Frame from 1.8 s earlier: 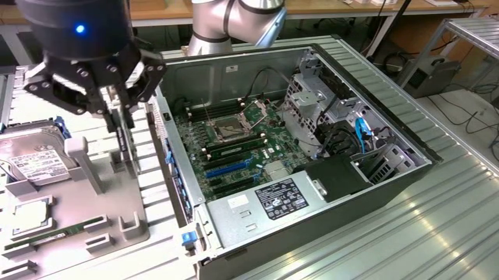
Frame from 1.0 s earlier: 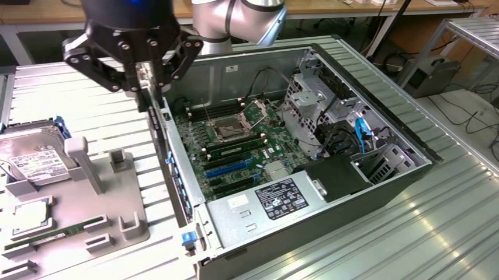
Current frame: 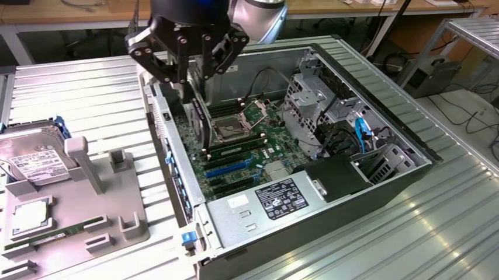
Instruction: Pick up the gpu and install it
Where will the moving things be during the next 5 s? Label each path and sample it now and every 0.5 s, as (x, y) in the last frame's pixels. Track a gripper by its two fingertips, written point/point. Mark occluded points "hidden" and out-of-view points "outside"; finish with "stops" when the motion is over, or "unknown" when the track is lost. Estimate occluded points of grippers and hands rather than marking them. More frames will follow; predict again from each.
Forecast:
graphics card with black cooler: (195, 109) (209, 108) (222, 107) (234, 108) (246, 109) (257, 110) stops
gripper: (198, 98)/(186, 101) (213, 97)/(202, 99) (230, 99)/(220, 101) (243, 100)/(234, 102) (258, 101)/(249, 103) (266, 102)/(257, 104) stops

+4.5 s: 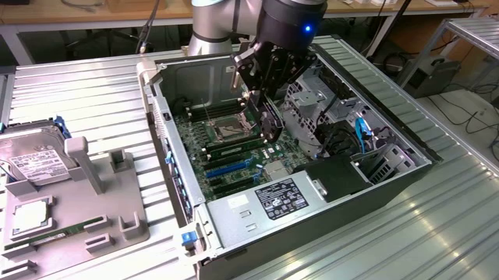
graphics card with black cooler: (260, 110) (259, 110) (258, 110) (257, 110) (255, 110) (255, 110) (254, 111) (252, 112) (251, 113) stops
gripper: (266, 102)/(257, 104) (265, 102)/(257, 105) (264, 102)/(257, 106) (264, 103)/(257, 107) (263, 103)/(258, 108) (263, 104)/(258, 109) (262, 105)/(258, 111) (261, 107)/(257, 113) (260, 108)/(257, 114) stops

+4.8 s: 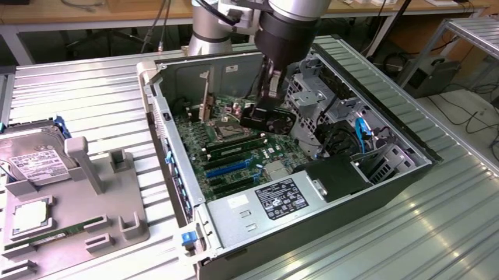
graphics card with black cooler: (249, 115) (249, 117) (248, 119) (247, 121) (247, 122) (247, 123) (246, 125) (245, 127) (240, 131) (236, 135) (232, 138)
gripper: (258, 110)/(257, 117) (257, 111)/(257, 118) (256, 112)/(258, 119) (256, 113)/(258, 120) (256, 114)/(258, 121) (255, 116)/(258, 123) (254, 118)/(257, 124) (253, 119)/(256, 126) (248, 123)/(251, 129) (242, 127)/(245, 134) (241, 130)/(244, 137)

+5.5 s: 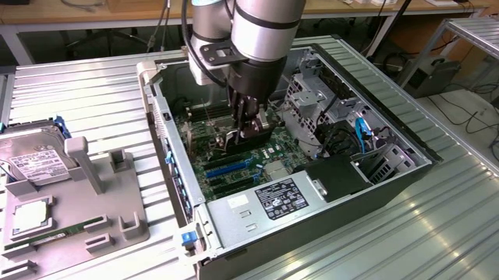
graphics card with black cooler: (230, 142) (228, 145) (228, 149) (228, 151) (228, 154) (228, 156) stops
gripper: (237, 134)/(241, 141) (235, 137)/(239, 144) (235, 141)/(238, 147) (235, 144)/(238, 151) (236, 146)/(240, 153) (236, 149)/(239, 156) (234, 152)/(237, 158) stops

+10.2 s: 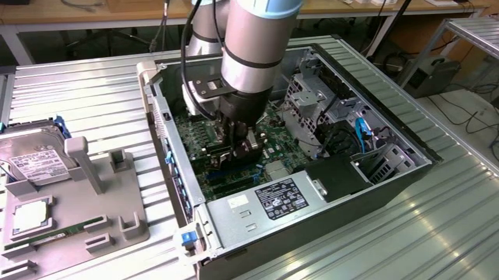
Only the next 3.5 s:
gripper: (228, 146)/(234, 158) (227, 144)/(233, 155) (226, 149)/(227, 150) (225, 150)/(225, 151) (225, 152)/(225, 153) (225, 150)/(225, 151) (226, 141)/(226, 141) (226, 140)/(226, 140)

